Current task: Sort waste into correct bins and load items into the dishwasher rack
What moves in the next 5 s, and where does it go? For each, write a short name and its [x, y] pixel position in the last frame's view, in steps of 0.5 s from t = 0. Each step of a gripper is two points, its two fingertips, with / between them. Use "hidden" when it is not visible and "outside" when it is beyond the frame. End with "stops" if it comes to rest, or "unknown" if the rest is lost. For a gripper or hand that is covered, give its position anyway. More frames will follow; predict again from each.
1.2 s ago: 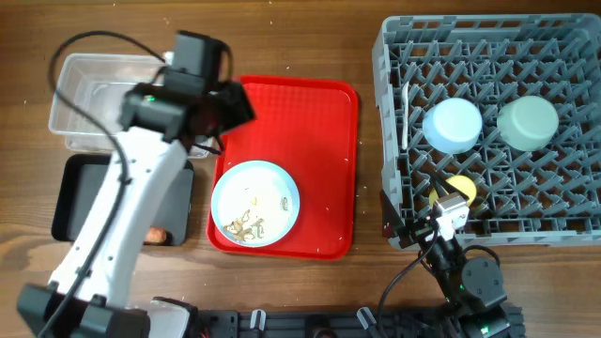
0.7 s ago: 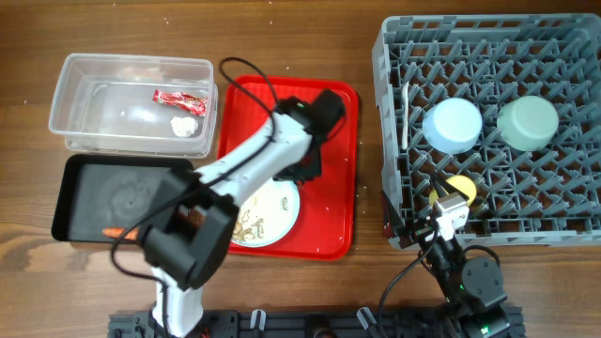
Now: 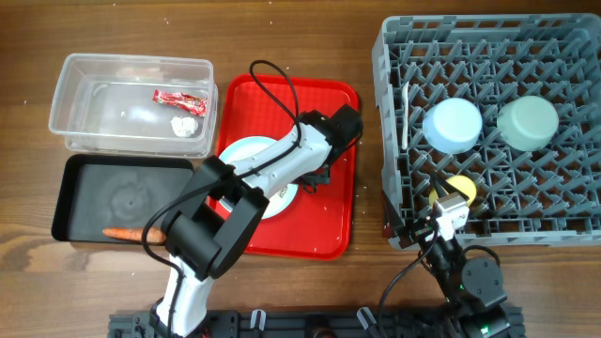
light blue plate: [255, 178] [251, 171] [242, 164] [206, 175] [154, 177] [146, 176] [131, 176] [153, 132] [205, 86] [369, 69] [394, 96]
rice and food scraps: [246, 189] [240, 180] [229, 170] [194, 182] [151, 194] [141, 195] [130, 203] stops
robot's left gripper: [292, 176]/[298, 177] [295, 176]/[295, 176] [294, 171]/[294, 171] [253, 172]/[254, 172] [190, 144]/[191, 144] [167, 145]/[167, 145] [129, 143]/[129, 143] [119, 159]/[119, 159] [184, 87]/[184, 87] [365, 63]/[365, 63] [384, 66]/[384, 66]

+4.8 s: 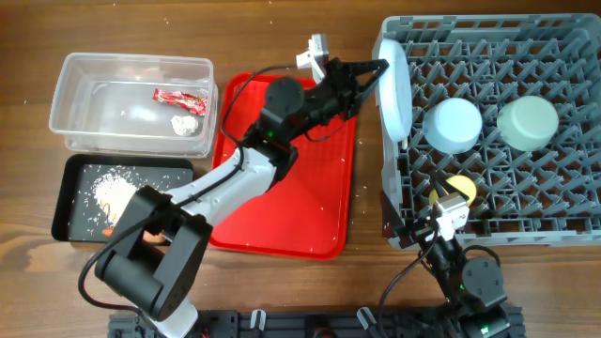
light blue plate: [394, 90] [394, 108] [418, 115] stops
robot's left gripper: [386, 64]/[386, 64] [377, 83]/[387, 62] [329, 86]/[352, 63] [177, 141]/[232, 131] [123, 175]/[185, 162] [122, 175]/[184, 162] [122, 175]/[184, 162] [122, 176]/[184, 162] [98, 221]/[156, 197] [135, 180]/[190, 176] [158, 180]/[208, 181]

